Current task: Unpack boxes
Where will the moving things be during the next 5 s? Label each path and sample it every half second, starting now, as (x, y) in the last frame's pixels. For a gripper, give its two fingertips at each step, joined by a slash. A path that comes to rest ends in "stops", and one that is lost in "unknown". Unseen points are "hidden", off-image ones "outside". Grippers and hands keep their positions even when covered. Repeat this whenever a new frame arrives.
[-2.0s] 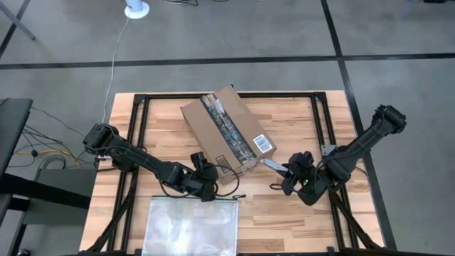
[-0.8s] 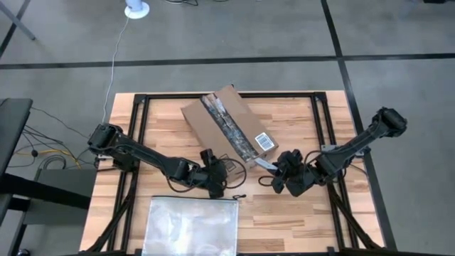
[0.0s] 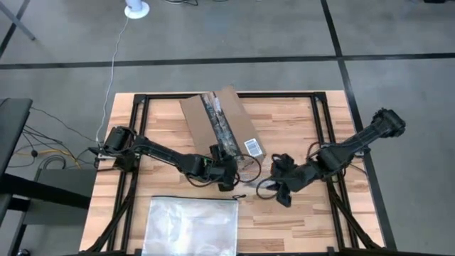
brown cardboard box: (223, 132) (223, 132) (223, 132) (223, 132) (223, 132) (222, 132) (222, 131) (225, 128) (230, 127) (233, 130) (231, 132)
silver utility knife: (262, 185) (279, 181) (281, 187) (282, 193) (283, 198) stops
left gripper: (242, 164)/(242, 169) (224, 174)/(223, 178) (225, 172)/(224, 176) (226, 170)/(225, 174) (227, 169)/(226, 173) (227, 171)/(226, 175) (224, 172)/(223, 176) (221, 171)/(219, 176) (227, 161)/(226, 165) (235, 137)/(234, 141) (233, 122)/(231, 126)
right gripper: (267, 188)/(268, 182) (280, 186)/(282, 178) (266, 176)/(267, 170) (252, 167)/(252, 161) (237, 158)/(237, 153) (238, 154)/(238, 149) (245, 143)/(245, 138) (262, 129)/(264, 124) (277, 127)/(279, 120) (279, 124)/(283, 112) (271, 130)/(274, 117)

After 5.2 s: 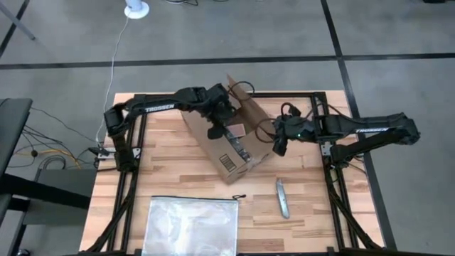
brown cardboard box: (229, 133) (225, 137) (222, 140) (218, 145) (218, 145) (219, 143) (223, 138) (227, 136) (224, 140) (220, 142) (221, 142)
red playing card deck: (235, 132) (232, 136) (228, 139) (225, 141) (225, 141) (227, 139) (228, 137) (227, 138) (224, 141) (221, 144) (220, 144)
left gripper: (232, 118)/(230, 122) (227, 119)/(225, 124) (226, 118)/(223, 123) (232, 110)/(230, 116) (210, 133)/(208, 138) (205, 145)/(203, 149) (213, 144)/(212, 148) (215, 146)/(214, 151) (213, 147)/(212, 151) (212, 147)/(210, 151) (186, 153)/(184, 158)
right gripper: (267, 134)/(269, 122) (267, 140)/(268, 127) (263, 141)/(266, 127) (257, 133)/(259, 119) (229, 148)/(229, 134) (216, 143)/(214, 132) (223, 124)/(221, 119) (247, 106)/(245, 100) (252, 112)/(250, 106) (250, 125)/(248, 118) (240, 129)/(238, 121)

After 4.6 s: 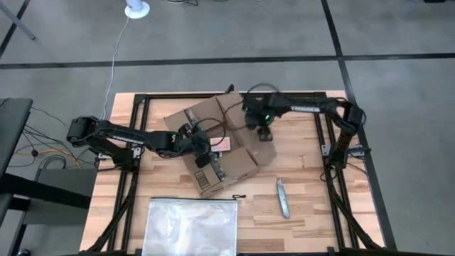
brown cardboard box: (220, 142) (221, 142) (228, 141) (236, 140) (240, 139) stops
red playing card deck: (220, 144) (220, 144) (228, 143) (236, 142) (241, 142) (242, 142) hidden hidden hidden hidden (250, 136)
left gripper: (211, 147)/(210, 151) (179, 154)/(177, 159) (191, 154)/(189, 159) (203, 153)/(202, 158) (204, 153)/(203, 158) (195, 151)/(193, 157) (197, 149)/(195, 155) (204, 153)/(202, 158) (210, 157)/(208, 161) (221, 143)/(219, 147) (233, 133)/(232, 139)
right gripper: (250, 127)/(247, 121) (237, 129)/(235, 122) (224, 136)/(222, 129) (211, 142)/(209, 136) (202, 148)/(200, 142) (201, 152)/(199, 146) (205, 154)/(203, 148) (213, 154)/(211, 148) (222, 154)/(219, 147) (229, 138)/(227, 132) (233, 128)/(231, 122)

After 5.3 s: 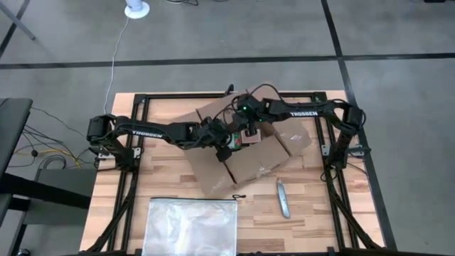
brown cardboard box: (240, 139) (240, 135) (240, 137) (240, 138) (238, 135) (236, 130) (233, 126) (244, 125) (244, 127) (241, 129) (233, 134)
red playing card deck: (250, 136) (250, 132) (251, 137) (252, 141) (249, 139) (246, 135) (243, 132) (255, 128) (255, 128) (255, 130) (253, 136)
green bottle with white cap: (233, 143) (233, 139) (233, 142) (233, 145) (230, 141) (226, 136) (223, 130) (235, 129) (235, 129) (234, 132) (231, 137)
red snack packet: hidden hidden hidden (225, 144) (222, 139) (218, 132) (214, 126) (223, 128) (223, 128) (223, 130) (220, 133)
purple wrapped bar: hidden hidden hidden (223, 117) (224, 113) (227, 107) (229, 102) (234, 102) (234, 102) hidden hidden
small black and white pack: hidden hidden hidden hidden hidden hidden (233, 138) (245, 136) (245, 136) (245, 138) (242, 142)
left gripper: (234, 134)/(232, 139) (234, 136)/(232, 142) (232, 144)/(231, 149) (231, 152)/(229, 157) (227, 154)/(225, 159) (222, 155)/(221, 160) (218, 156)/(216, 161) (218, 153)/(217, 157) (220, 149)/(218, 153) (228, 153)/(226, 157) (228, 153)/(227, 157)
right gripper: (232, 130)/(230, 124) (232, 129)/(230, 123) (237, 114)/(235, 109) (242, 100)/(239, 95) (244, 96)/(242, 90) (246, 93)/(244, 88) (247, 91)/(246, 85) (249, 91)/(247, 85) (257, 85)/(256, 78) (265, 100)/(263, 94) (268, 120)/(267, 114)

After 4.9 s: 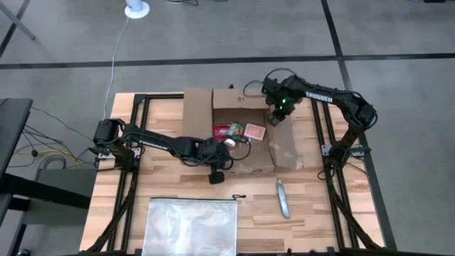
brown cardboard box: (239, 130) (222, 136) (220, 137) (220, 137) (219, 136) (213, 141) (212, 142) (210, 142) (212, 142) (213, 142) (217, 141)
red playing card deck: (255, 132) (239, 142) (236, 144) (236, 144) (234, 142) (225, 153) (222, 151) (213, 156) stops
green bottle with white cap: (233, 134) (219, 134) (216, 134) (216, 134) (214, 134) (207, 144) (205, 139) hidden hidden hidden hidden
red snack packet: (223, 132) (211, 129) (208, 128) (208, 128) (207, 127) (201, 134) (201, 130) (208, 125) stops
purple wrapped bar: hidden hidden hidden hidden (230, 107) (226, 117) (230, 117) (238, 129) stops
small black and white pack: (245, 140) (227, 145) (223, 146) (223, 146) (222, 144) (213, 154) hidden hidden hidden hidden hidden
left gripper: (234, 156)/(232, 161) (220, 139)/(219, 144) (209, 150)/(207, 155) (221, 169)/(219, 174) (218, 170)/(216, 174) (207, 179)/(205, 183) (211, 158)/(208, 164) (213, 138)/(211, 144) (203, 138)/(202, 144) (194, 139)/(193, 144) (187, 137)/(186, 142)
right gripper: (271, 112)/(269, 106) (253, 141)/(252, 135) (247, 126)/(245, 120) (229, 130)/(228, 124) (234, 117)/(233, 111) (253, 94)/(252, 88) (252, 109)/(252, 103) (252, 129)/(252, 123) (251, 133)/(250, 127) (249, 137)/(248, 132) (251, 138)/(251, 133)

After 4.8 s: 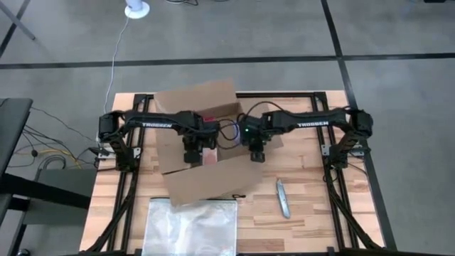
brown cardboard box: (214, 142) (221, 139) (227, 137) (231, 137) (234, 137) (234, 137) (236, 136) (239, 132) (238, 119) stops
red playing card deck: (210, 156) (218, 154) (226, 151) (231, 151) (235, 151) (235, 151) (239, 149) (242, 144) (239, 131) (235, 128) (235, 128)
green bottle with white cap: hidden hidden (218, 132) (222, 132) (226, 132) (227, 131) (230, 129) (233, 126) (232, 115) (233, 110) (233, 110)
red snack packet: (208, 124) (214, 123) (220, 122) (224, 122) (227, 122) (228, 122) (232, 121) (234, 118) (236, 109) (240, 105) (240, 105)
purple wrapped bar: (236, 131) (244, 128) (251, 125) (256, 124) (259, 124) (260, 123) (263, 122) (266, 118) (267, 113) stops
round blue container: hidden hidden hidden hidden hidden hidden hidden (203, 134) (202, 119) (203, 107) (203, 107)
small orange candy packet: hidden hidden hidden hidden (208, 133) (209, 133) (213, 131) (215, 127) (217, 114) (219, 106) (219, 106)
small black and white pack: hidden hidden (215, 144) (219, 144) (223, 144) (224, 144) (228, 143) (231, 139) (229, 129) (227, 123) (227, 123)
left gripper: (188, 139)/(187, 144) (186, 135)/(184, 140) (183, 132)/(182, 137) (182, 135)/(180, 140) (180, 139)/(178, 143) (175, 144)/(174, 148) (175, 141)/(173, 145) (174, 139)/(172, 143) (174, 139)/(172, 143) (178, 148)/(176, 153) (185, 161)/(183, 169)
right gripper: (248, 140)/(247, 134) (256, 136)/(256, 130) (264, 132)/(264, 126) (270, 130)/(269, 125) (274, 130)/(273, 124) (271, 135)/(270, 130) (258, 155)/(257, 149) (246, 167)/(244, 161) (237, 150)/(235, 145) (239, 155)/(237, 149) (248, 176)/(246, 169)

